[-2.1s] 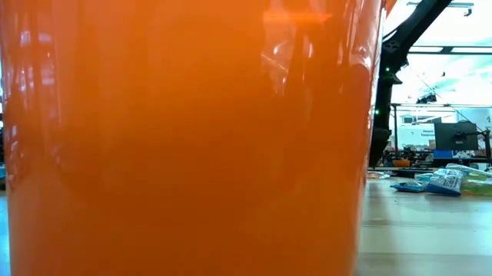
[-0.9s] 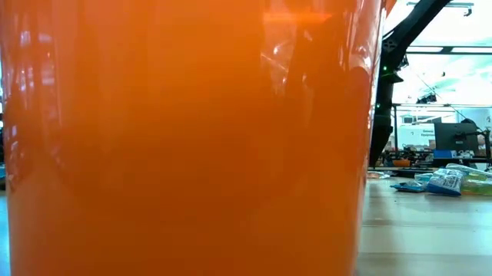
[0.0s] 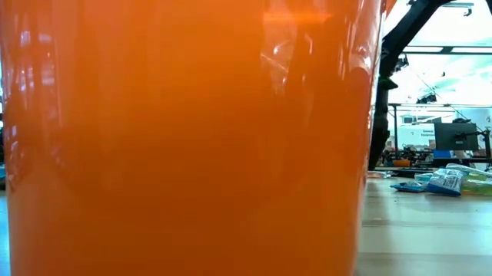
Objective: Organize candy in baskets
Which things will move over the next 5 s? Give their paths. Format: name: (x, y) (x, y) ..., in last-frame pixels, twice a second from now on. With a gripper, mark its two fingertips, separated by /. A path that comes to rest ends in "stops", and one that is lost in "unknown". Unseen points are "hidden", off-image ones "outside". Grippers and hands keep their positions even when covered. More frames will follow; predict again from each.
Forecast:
black robot gripper: (371, 171)/(360, 170) (367, 159)/(357, 158) (374, 170)/(364, 169) (377, 179)/(369, 178) (376, 173)/(372, 173) (360, 133)/(357, 133) (334, 67)/(331, 67) (315, 56)/(312, 56) (304, 57)/(300, 57) (314, 96)/(309, 96) (324, 134)/(320, 134)

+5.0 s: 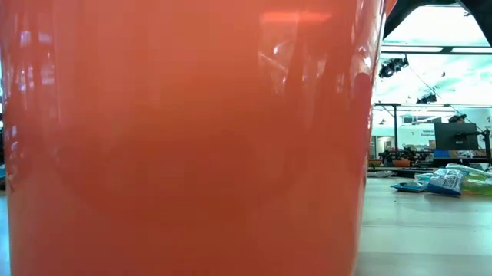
black robot gripper: (324, 134)/(320, 134) (329, 154)/(324, 154) (331, 170)/(325, 170) (328, 176)/(322, 176) (323, 156)/(318, 156) (313, 108)/(308, 108) (300, 71)/(296, 71) (286, 42)/(282, 42) (275, 39)/(270, 39) (273, 48)/(268, 48) (276, 65)/(270, 65)

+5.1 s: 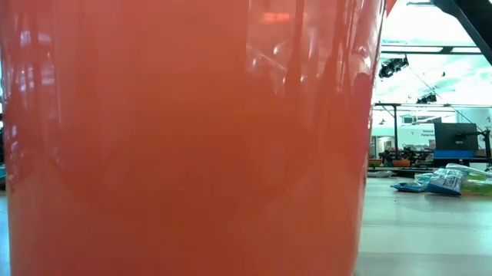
purple plastic bucket: hidden hidden hidden hidden hidden hidden hidden (490, 103) (487, 117) stops
black robot gripper: (277, 69)/(271, 69) (289, 106)/(282, 106) (302, 134)/(292, 134) (317, 138)/(306, 138) (327, 142)/(315, 142) (332, 144)/(321, 144) (338, 150)/(327, 150) (344, 168)/(332, 168) (346, 173)/(334, 173) (347, 173)/(337, 173) (350, 175)/(341, 175)

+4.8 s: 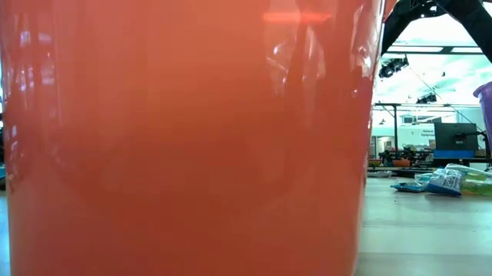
black robot gripper: (348, 174)/(338, 174) (352, 177)/(345, 177) (355, 177)/(350, 177) (350, 138)/(345, 138) (337, 82)/(332, 82) (320, 52)/(316, 52) (307, 35)/(302, 35) (312, 45)/(302, 45) (339, 90)/(329, 90) (367, 134)/(356, 134) (371, 148)/(359, 148)

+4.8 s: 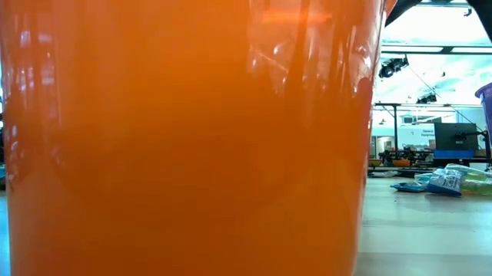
black robot gripper: (364, 138)/(352, 138) (380, 160)/(367, 160) (377, 163)/(363, 163) (377, 169)/(362, 169) (385, 176)/(367, 175) (384, 177)/(366, 176) (382, 176)/(367, 176) (377, 169)/(369, 169) (376, 163)/(371, 163) (375, 164)/(368, 164) (372, 167)/(361, 167)

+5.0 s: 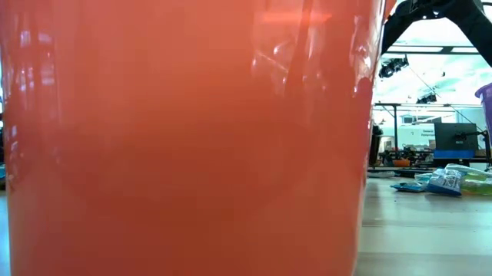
silver candy packet: (380, 175) (380, 175) (380, 175) (382, 170) (382, 132) (378, 66) hidden hidden hidden hidden hidden
black robot gripper: (372, 167)/(361, 167) (375, 177)/(364, 176) (376, 178)/(367, 178) (380, 171)/(376, 171) (382, 128)/(378, 128) (379, 59)/(375, 59) outside outside outside outside outside

